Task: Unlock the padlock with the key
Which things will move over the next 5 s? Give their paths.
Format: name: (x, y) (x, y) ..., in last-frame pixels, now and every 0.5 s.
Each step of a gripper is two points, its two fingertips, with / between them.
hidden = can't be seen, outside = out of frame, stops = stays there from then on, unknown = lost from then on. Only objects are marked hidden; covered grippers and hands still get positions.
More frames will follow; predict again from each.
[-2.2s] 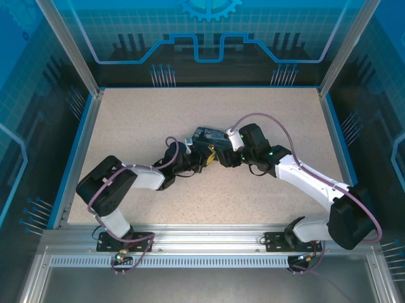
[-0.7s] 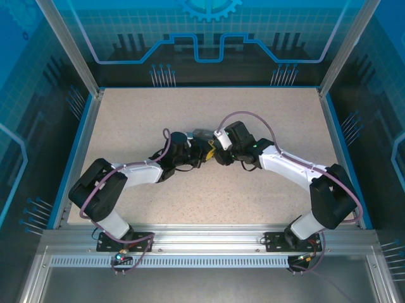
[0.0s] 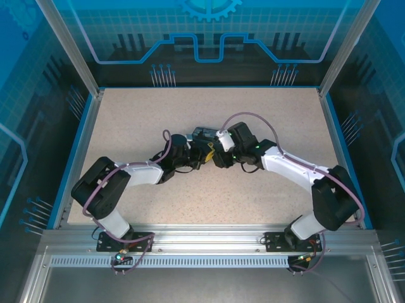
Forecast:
starry night tin box: (212, 143) (212, 143) (212, 143) (212, 143) (212, 143) (212, 143) (212, 146) (212, 144) (209, 139) (207, 134) (207, 134)
small blue padlock: hidden hidden hidden hidden hidden (213, 160) (210, 165) (209, 163) (209, 158) (209, 153) (209, 152)
robot's left gripper: (213, 152)/(213, 151) (213, 153)/(214, 152) (213, 153)/(214, 152) (213, 153)/(214, 152) (213, 153)/(214, 152) (211, 158)/(212, 156) (208, 166)/(209, 165) (204, 173)/(211, 166) (198, 168)/(206, 161) (185, 157)/(198, 149) (180, 144)/(196, 134)
robot's right gripper: (215, 159)/(220, 156) (218, 159)/(226, 153) (216, 158)/(223, 153) (215, 157)/(220, 152) (217, 155)/(217, 155) (218, 160)/(228, 156) (215, 169)/(224, 169) (212, 167)/(222, 169) (212, 149)/(222, 152) (214, 146)/(225, 149) (212, 157)/(227, 159)

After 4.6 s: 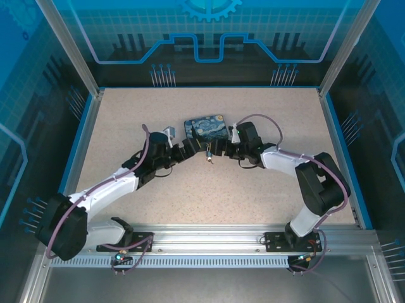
robot's left gripper: (183, 153)/(198, 145) (181, 140)/(196, 131) (185, 135)/(200, 124) (190, 133)/(203, 121) (192, 132)/(204, 119) (193, 131)/(205, 118) (192, 131)/(205, 119) (190, 134)/(204, 122) (178, 135)/(196, 127) stops
robot's right gripper: (212, 148)/(226, 151) (212, 157)/(225, 158) (209, 155)/(218, 156) (206, 153)/(213, 154) (205, 154)/(211, 154) (207, 155)/(211, 155) (210, 157)/(212, 157) (212, 158)/(213, 158) (213, 161)/(213, 161) (210, 158)/(215, 160) (205, 154)/(211, 155)

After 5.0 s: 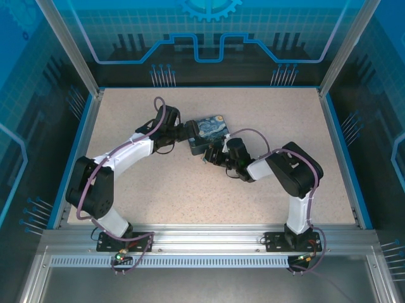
small blue padlock: (206, 154) hidden hidden hidden (206, 152) (206, 152) (208, 152) (209, 152) (211, 152) (212, 151) (216, 149)
small metal key: (204, 160) hidden hidden (206, 159) (204, 159) (203, 159) (204, 159) (205, 159) (205, 158) (207, 157) (210, 154)
robot's left gripper: (175, 137)/(194, 130) (176, 135)/(195, 128) (176, 135)/(195, 128) (176, 134)/(195, 127) (177, 133)/(196, 126) (177, 133)/(196, 126) (170, 137)/(190, 131) (168, 141)/(189, 136) (169, 142)/(190, 138) stops
robot's right gripper: (205, 154)/(211, 155) (205, 153)/(210, 154) (201, 148)/(211, 150) (204, 151)/(209, 152) (207, 153)/(209, 153) (209, 154)/(209, 154) (210, 154)/(210, 154) (211, 155)/(211, 155) (213, 155)/(213, 155) (214, 153)/(214, 153) (219, 149)/(219, 149)

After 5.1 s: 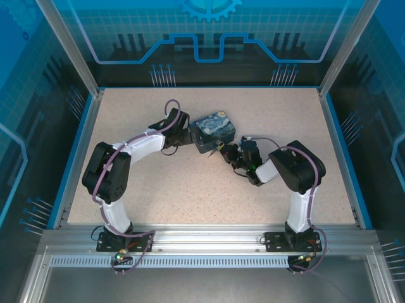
starry night tin box: (213, 132) (216, 131) (220, 129) (223, 128) (225, 129) (228, 129) stops
small blue padlock: (216, 148) (219, 147) (221, 146) (224, 145) (226, 146) (232, 145) (246, 139) (253, 150) (258, 162) (261, 165) (261, 165)
small metal key: (211, 153) (214, 152) (216, 151) (218, 150) (220, 151) (225, 149) (240, 143) (246, 153) (251, 164) (253, 170) (253, 170)
robot's left gripper: (173, 141)/(193, 137) (170, 148)/(191, 144) (176, 136)/(196, 133) (188, 130)/(208, 130) (187, 129)/(207, 130) (189, 129)/(210, 131) (193, 129)/(214, 131) (193, 129)/(214, 131) (193, 132)/(214, 132) (185, 126)/(207, 124) (142, 134)/(165, 132)
robot's right gripper: (220, 149)/(220, 149) (227, 145)/(227, 145) (227, 146)/(227, 146) (227, 147)/(227, 147) (228, 149)/(228, 149) (233, 146)/(233, 146) (245, 140)/(245, 140) (254, 149)/(254, 149) (258, 160)/(262, 168) (267, 150)/(280, 167) (270, 134)/(293, 142)

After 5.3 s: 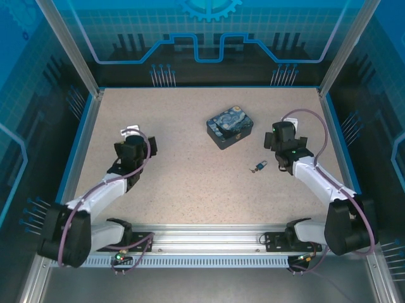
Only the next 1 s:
robot's right gripper: (273, 137)/(297, 140) (268, 145)/(290, 145) (263, 143)/(284, 140)

